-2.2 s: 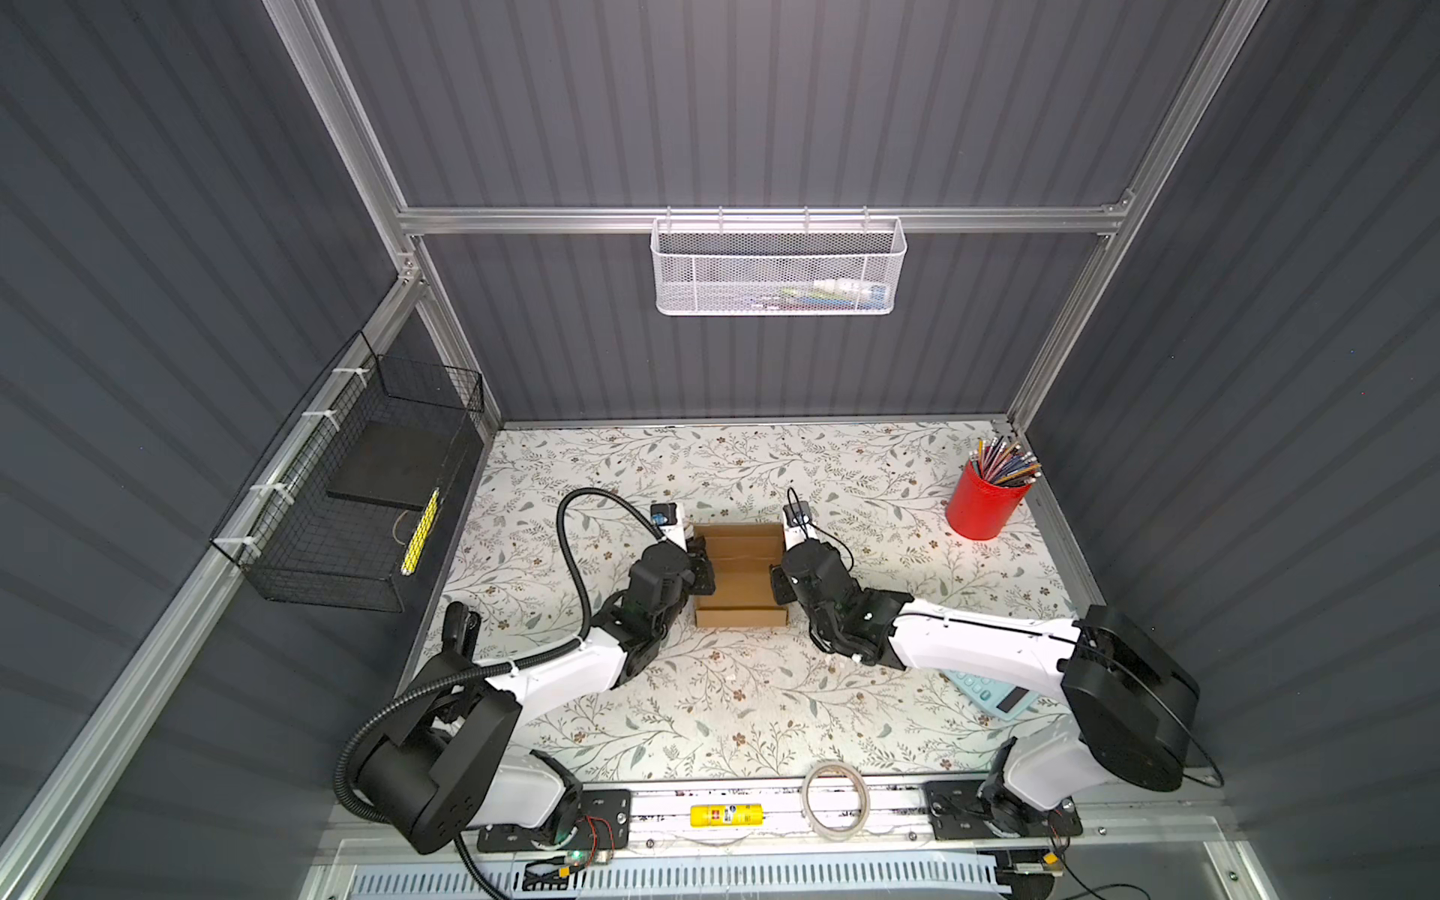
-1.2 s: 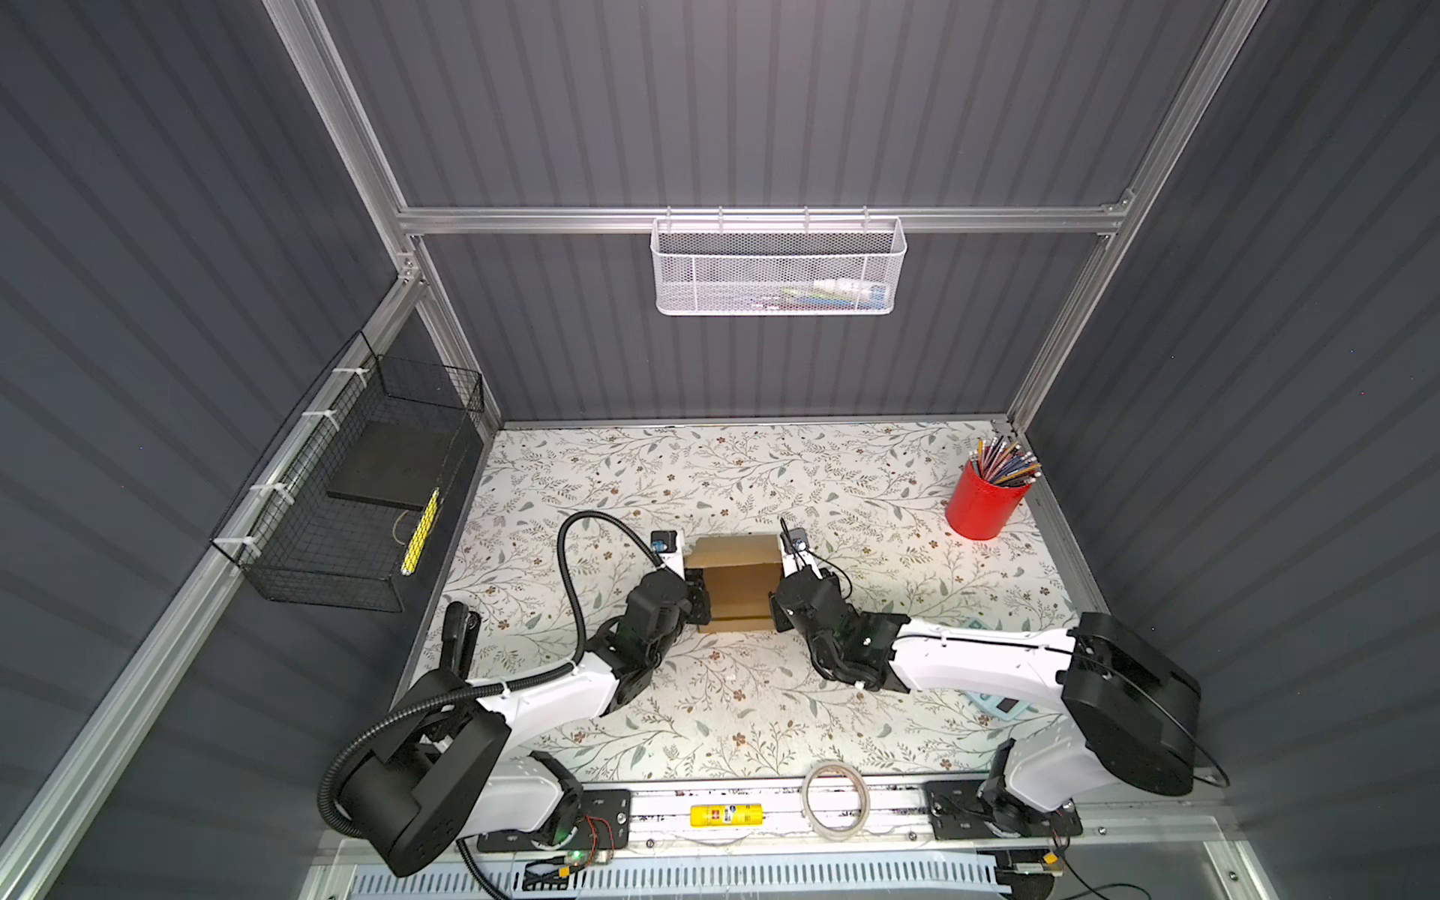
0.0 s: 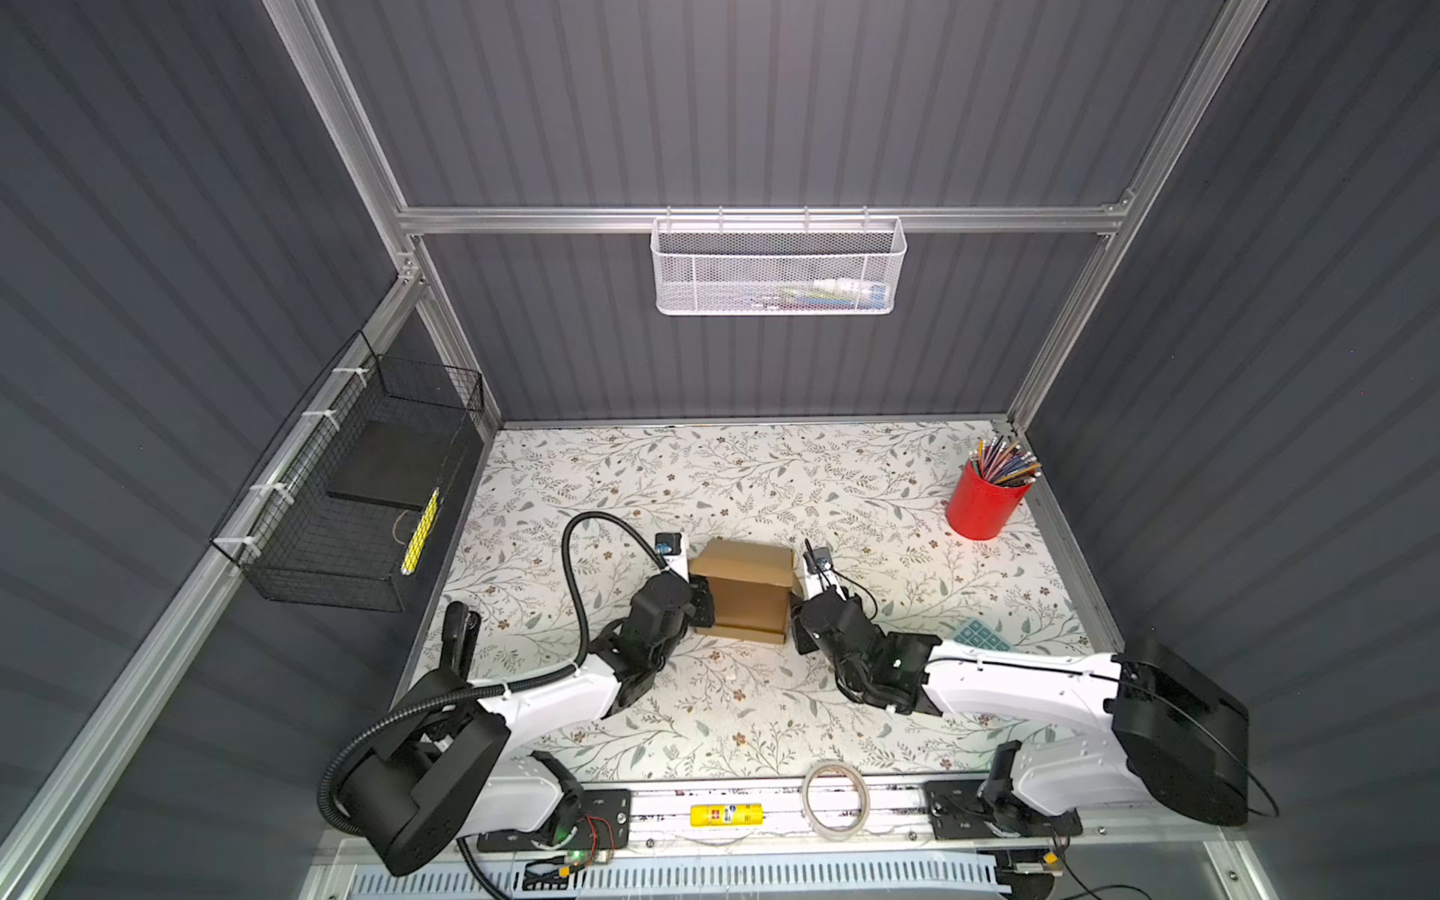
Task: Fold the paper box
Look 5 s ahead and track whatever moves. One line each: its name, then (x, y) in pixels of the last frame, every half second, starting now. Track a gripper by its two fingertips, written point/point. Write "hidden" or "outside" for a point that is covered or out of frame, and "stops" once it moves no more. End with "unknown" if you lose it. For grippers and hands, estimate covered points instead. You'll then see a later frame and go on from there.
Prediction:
robot's left gripper: (698, 569)/(702, 569) (697, 570)/(702, 570) (697, 570)/(703, 571) (692, 570)/(707, 571) (688, 574)/(710, 575) (681, 569)/(706, 571) (657, 584)/(683, 584) (634, 597)/(661, 596) stops
robot's right gripper: (787, 594)/(811, 586) (791, 604)/(818, 595) (804, 612)/(833, 603) (835, 586)/(869, 583) (804, 544)/(842, 534) (779, 525)/(816, 507) (763, 547)/(796, 524) (754, 565)/(785, 540) (747, 576)/(777, 550) (747, 585)/(778, 560) (748, 596)/(778, 573)

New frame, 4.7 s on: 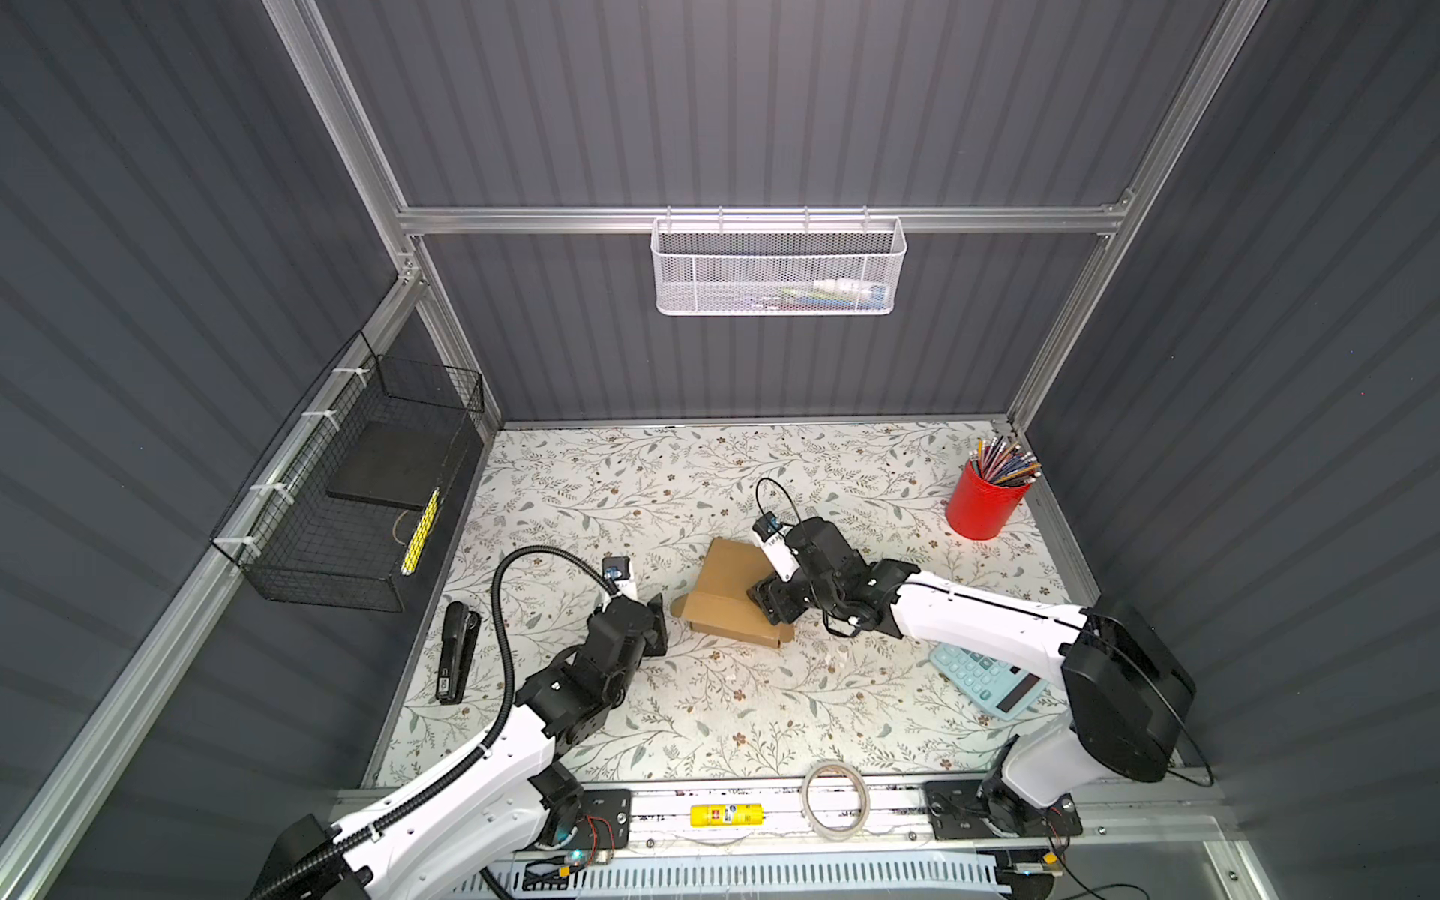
robot's left gripper: (630, 599)/(660, 598) (635, 596)/(664, 595) (640, 593)/(670, 592) (648, 585)/(676, 584) (667, 573)/(693, 573) (679, 574)/(701, 574) (686, 578)/(699, 578) stops
robot's right gripper: (747, 591)/(777, 567) (750, 600)/(778, 578) (754, 608)/(784, 587) (757, 612)/(788, 596) (755, 610)/(784, 596) (761, 605)/(788, 592) (763, 604)/(788, 590) (764, 604)/(788, 590) (765, 603)/(789, 589) (765, 603)/(789, 589) (774, 592)/(801, 578)

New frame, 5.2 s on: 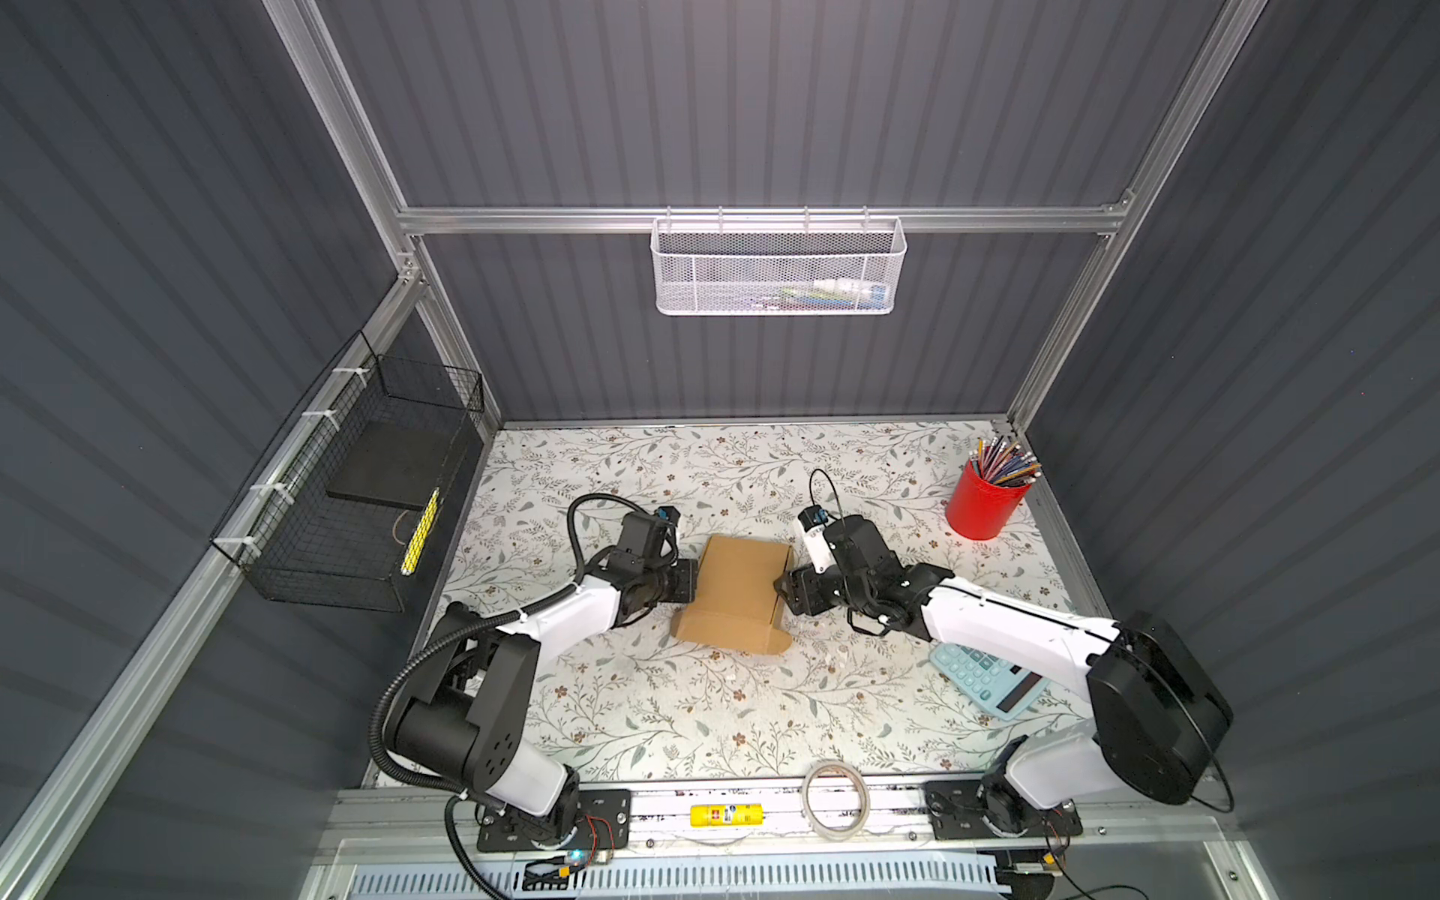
robot's right gripper: (774, 583)/(805, 571) (777, 601)/(808, 607) (764, 593)/(787, 606) (759, 586)/(780, 599) (757, 587)/(779, 601) (751, 584)/(772, 598) (746, 580)/(765, 595) (742, 572)/(759, 586) stops

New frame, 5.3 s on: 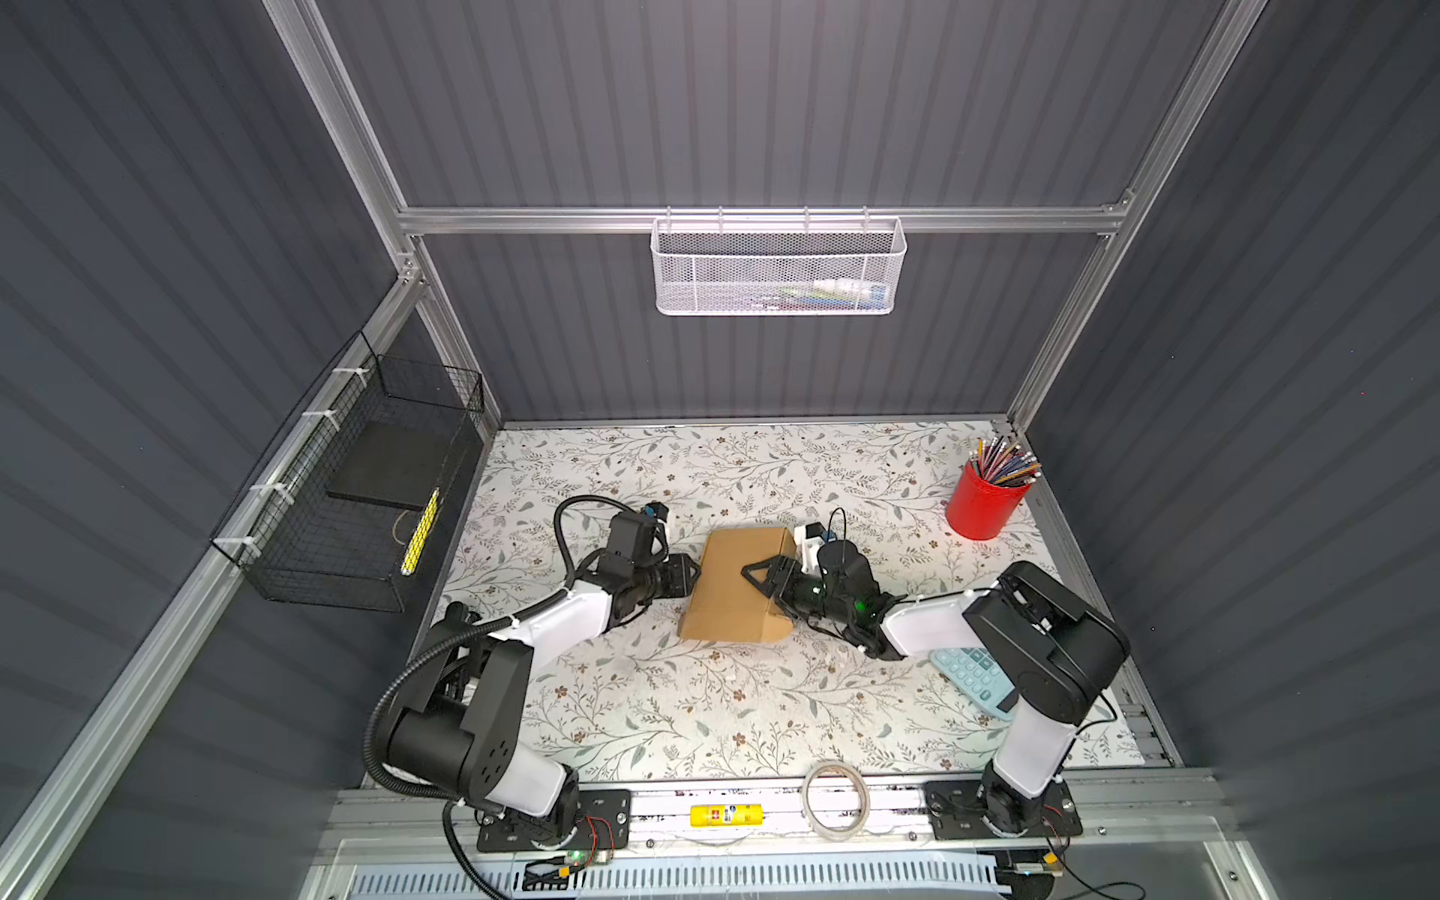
brown cardboard box: (740, 583) (748, 568) (776, 550) (792, 540) (793, 539) (794, 535) (796, 530) (793, 514) (797, 509) (804, 506) (810, 504)
robot's left gripper: (683, 571)/(699, 570) (669, 534)/(690, 532) (676, 518)/(698, 517) (684, 519)/(714, 516) (702, 512)/(725, 509) (716, 510)/(726, 505) (720, 504)/(722, 498) (721, 503)/(722, 497) (734, 497)/(733, 491) stops
robot's right gripper: (742, 570)/(756, 581) (750, 553)/(764, 564) (779, 534)/(794, 542) (795, 526)/(810, 533) (797, 526)/(810, 531) (796, 519)/(807, 522) (799, 513)/(810, 517) (797, 500)/(806, 503) (798, 490)/(806, 493) (805, 489)/(814, 490) (818, 492)/(826, 493)

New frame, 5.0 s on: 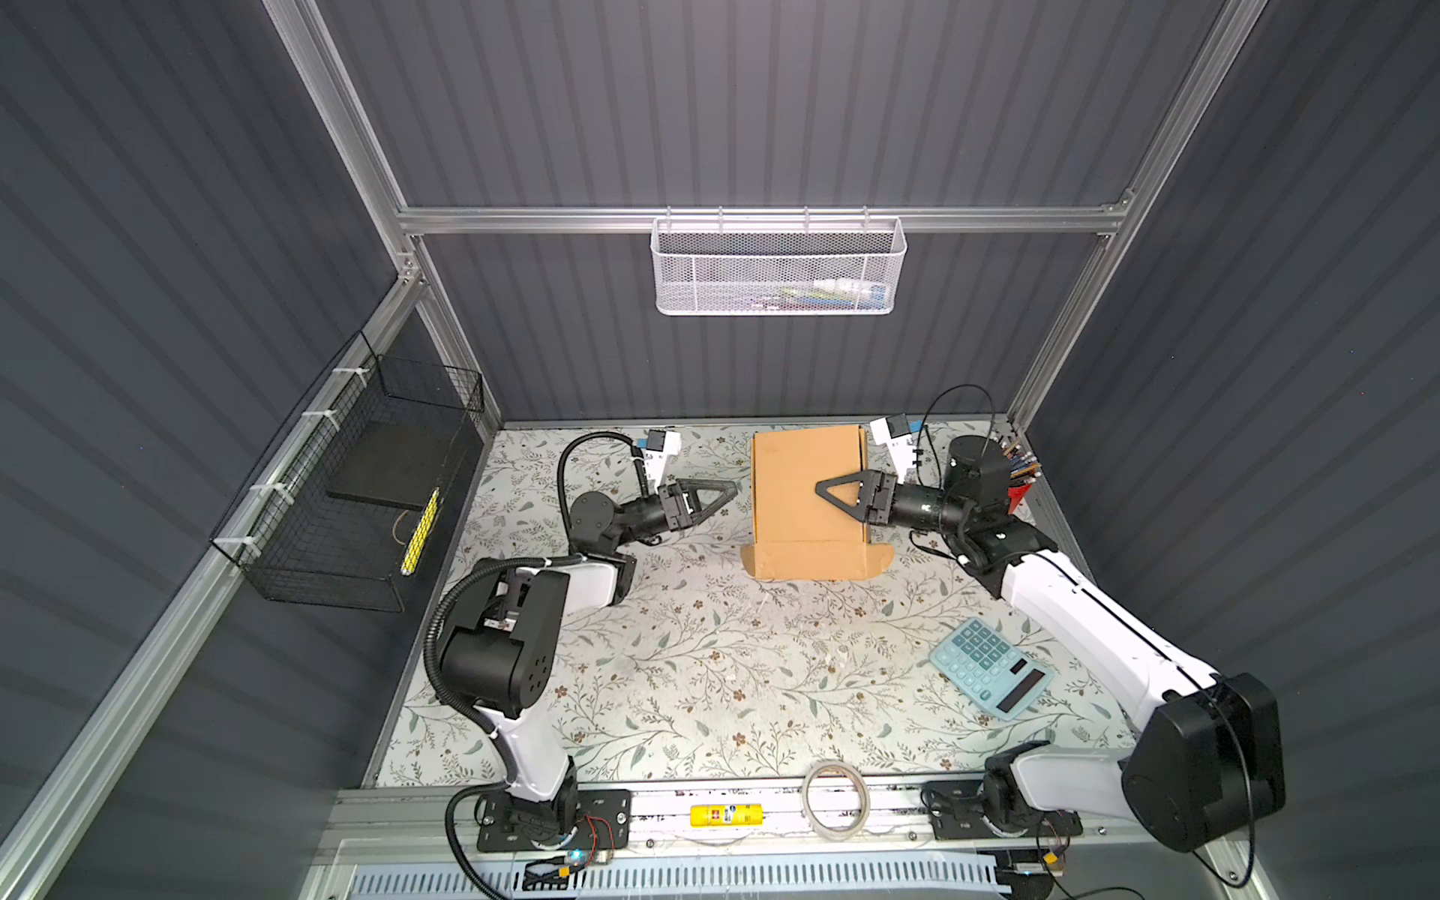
brown cardboard box: (810, 504) (809, 501) (806, 497) (800, 491) (794, 484) (789, 479) (786, 476) stops
robot's left gripper: (737, 490)/(734, 487) (761, 484)/(757, 485) (777, 487)/(771, 487) (784, 486)/(779, 484) (784, 476)/(779, 475) (783, 467)/(778, 466) (782, 465)/(777, 463) (781, 464)/(778, 463) (781, 463)/(778, 462) (775, 458)/(770, 457) (769, 451)/(765, 450)
robot's right gripper: (818, 492)/(826, 493) (815, 487)/(822, 489) (814, 487)/(820, 487) (805, 478)/(812, 478) (800, 472)/(806, 472) (795, 467)/(801, 467) stops

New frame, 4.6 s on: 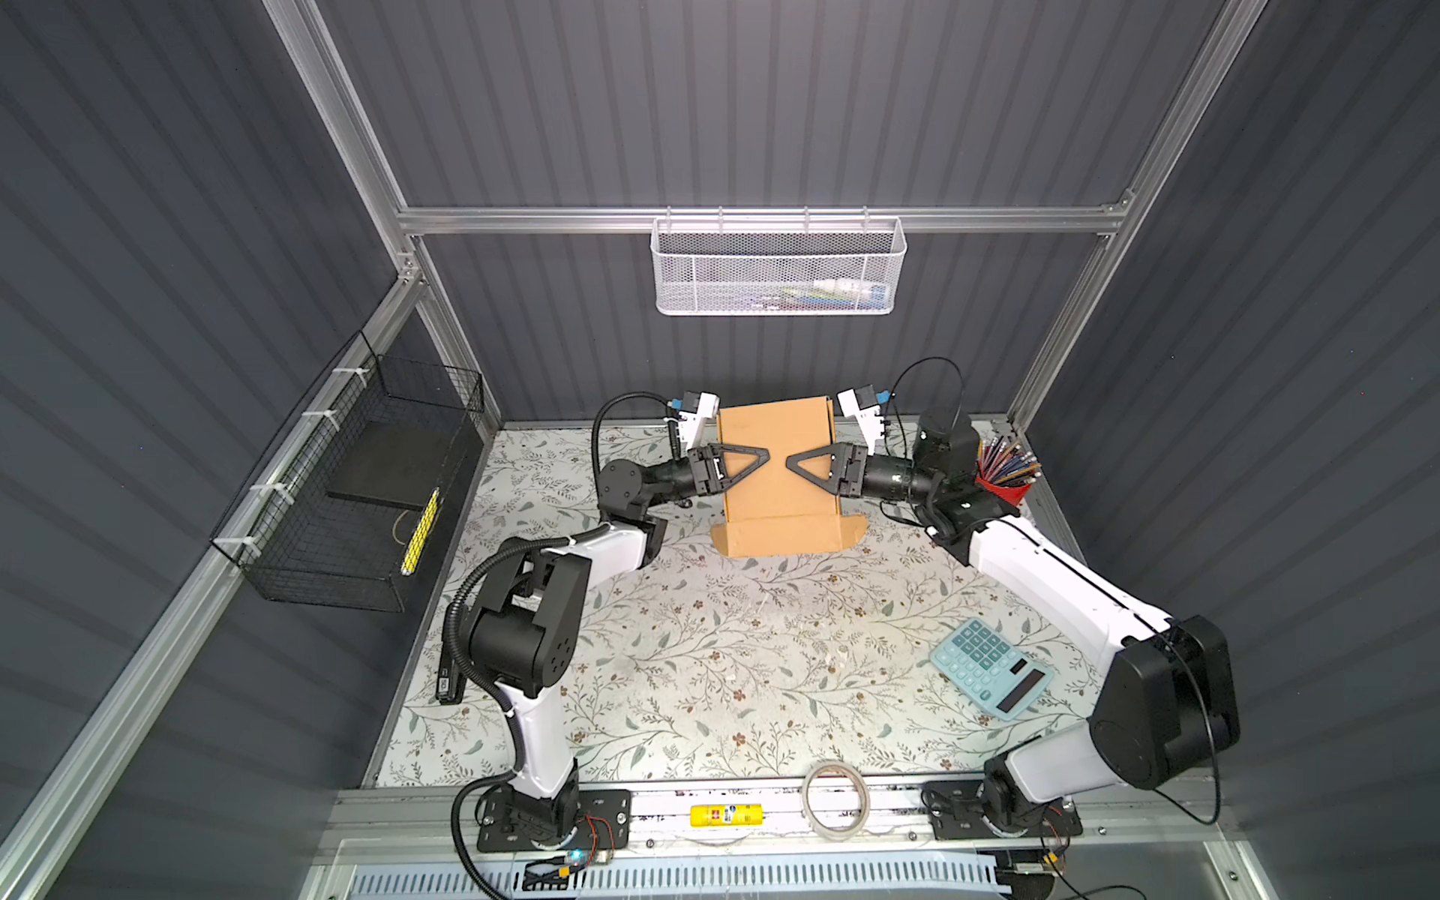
brown cardboard box: (778, 477) (776, 478) (774, 479) (772, 478) (768, 477) (756, 470) (736, 468) (731, 479) (729, 503) (730, 523) (731, 531)
robot's left gripper: (772, 456)/(768, 455) (769, 451)/(765, 449) (766, 449)/(762, 447) (764, 448)/(760, 445) (759, 448)/(756, 445) (742, 443)/(738, 438) (722, 447)/(716, 434) (719, 480)/(712, 458) (716, 500)/(716, 476) (713, 530)/(716, 504) (717, 529)/(720, 503)
robot's right gripper: (788, 467)/(794, 467) (786, 469)/(791, 469) (782, 468)/(788, 469) (779, 468)/(785, 468) (777, 469)/(786, 468) (813, 471)/(823, 469) (845, 495)/(867, 480) (821, 534)/(849, 500) (814, 556)/(839, 516) (806, 571)/(828, 531) (812, 568)/(837, 530)

